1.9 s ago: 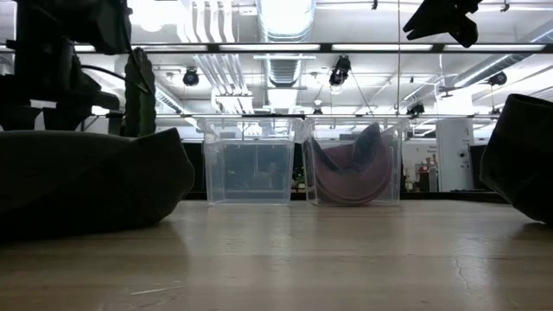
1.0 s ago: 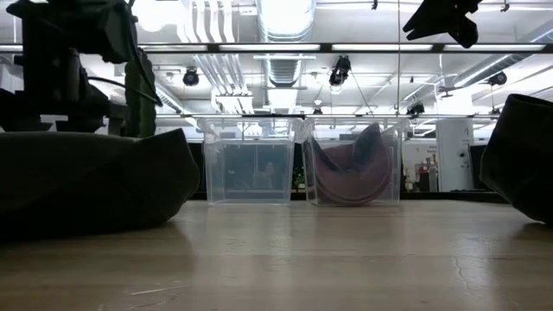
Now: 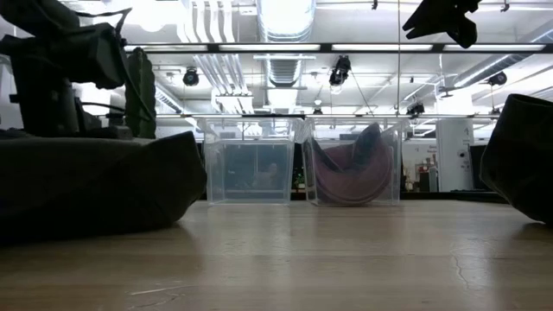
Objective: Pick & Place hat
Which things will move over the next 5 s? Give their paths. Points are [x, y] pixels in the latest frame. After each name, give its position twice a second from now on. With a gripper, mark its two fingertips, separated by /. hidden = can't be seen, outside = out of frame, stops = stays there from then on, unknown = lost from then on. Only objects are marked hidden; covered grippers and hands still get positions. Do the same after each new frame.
red cap: hidden hidden [128, 111] [162, 55] [234, 3] [290, 0] [290, 0] [290, 0] [290, 2] [291, 4] [292, 7]
robot's left gripper: [61, 201]/[66, 201] [84, 174]/[85, 174] [109, 94]/[109, 94] [124, 44]/[125, 44] outside outside outside outside outside outside [260, 3]/[261, 3]
robot's right gripper: [403, 31]/[406, 37] [403, 30]/[406, 37] [403, 30]/[406, 37] [403, 29]/[406, 36] outside/[382, 9] outside/[356, 10] outside/[350, 6] outside outside/[347, 0] outside/[346, 9] [329, 1]/[334, 20]

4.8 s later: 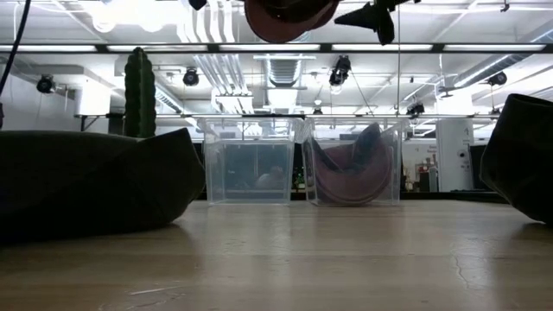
red cap: [290, 6] [294, 8] [299, 7] [300, 11] [301, 16] [305, 22] [318, 37] [337, 82] [346, 104] [344, 110] [346, 116]
robot's left gripper: [261, 1]/[261, 0] [264, 2]/[264, 2] [269, 0]/outside outside outside [269, 5]/outside outside outside [201, 18]/[219, 17] stops
robot's right gripper: [330, 2]/[334, 20] [326, 11]/[332, 28] [318, 14]/[325, 30] [323, 21]/[323, 21] [323, 22]/[323, 22] [323, 22]/[323, 22] [340, 36]/[340, 36] [358, 78]/[358, 78] [367, 96]/[367, 96] [360, 104]/[361, 104] [363, 106]/[363, 106]

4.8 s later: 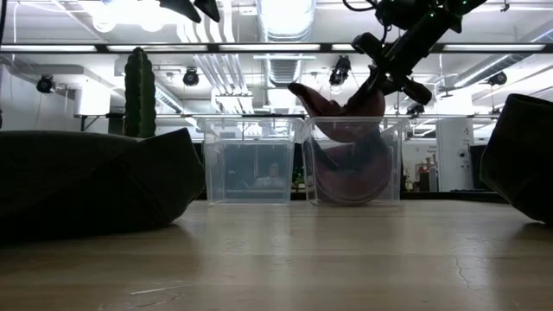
red cap: [344, 113] [348, 121] [354, 136] [355, 148] [355, 153] [355, 155] stops
robot's left gripper: [200, 18]/[217, 18] [200, 18]/[216, 18] [200, 17]/[216, 18] [196, 15]/[212, 18] [195, 16]/[212, 19] [195, 20]/[211, 23] [194, 27]/[210, 30] [194, 27]/[210, 30] [207, 33]/[223, 31] [217, 17]/[231, 5] [222, 11]/outside
robot's right gripper: [361, 104]/[361, 104] [367, 109]/[367, 109] [365, 108]/[370, 112] [365, 98]/[376, 106] [366, 78]/[372, 81] [364, 136]/[364, 136] [362, 110]/[362, 110] [395, 40]/[395, 40] [472, 27]/[472, 27] outside outside

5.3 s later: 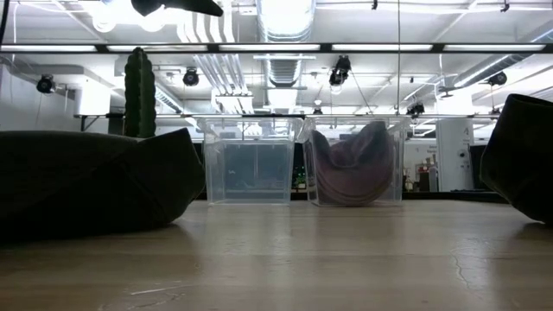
dark green cap: [529, 160] [529, 160] [529, 160] [529, 160] [528, 160] [524, 161] [520, 161] [513, 166] [505, 175] [491, 183] [460, 146]
robot's right gripper: outside outside outside outside outside outside outside outside outside outside [536, 96]/[537, 97]

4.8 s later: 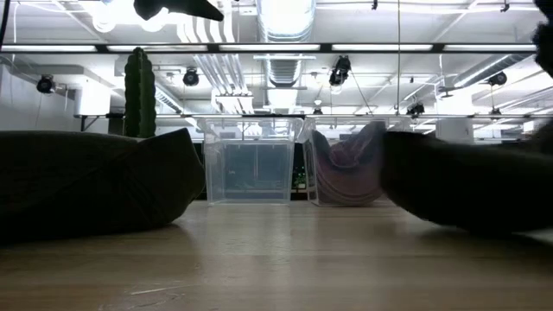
dark green cap: [477, 184] [434, 89] [391, 1] [368, 0] [363, 0] [356, 4] [350, 4] [343, 4] [330, 2] [315, 0] [304, 0]
robot's left gripper: [222, 15]/outside [222, 15]/outside outside outside outside outside outside outside outside outside outside
robot's right gripper: outside [474, 18]/[474, 19] outside outside outside outside outside outside outside outside outside

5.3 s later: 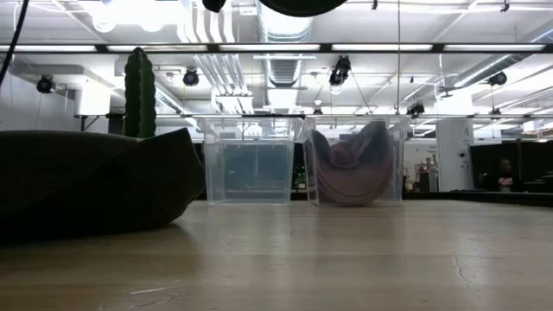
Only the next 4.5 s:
dark green cap: [301, 0] [290, 4] [275, 45] [264, 85] [254, 109] [255, 121] [257, 133] [256, 143] [252, 152] [249, 161]
robot's left gripper: outside outside [257, 31]/[257, 31] [239, 82]/[240, 82] [237, 94]/[237, 94] [241, 111]/[242, 110] [243, 119]/[244, 119] [242, 120]/[245, 119] [235, 124]/[246, 120] [228, 121]/[243, 118]

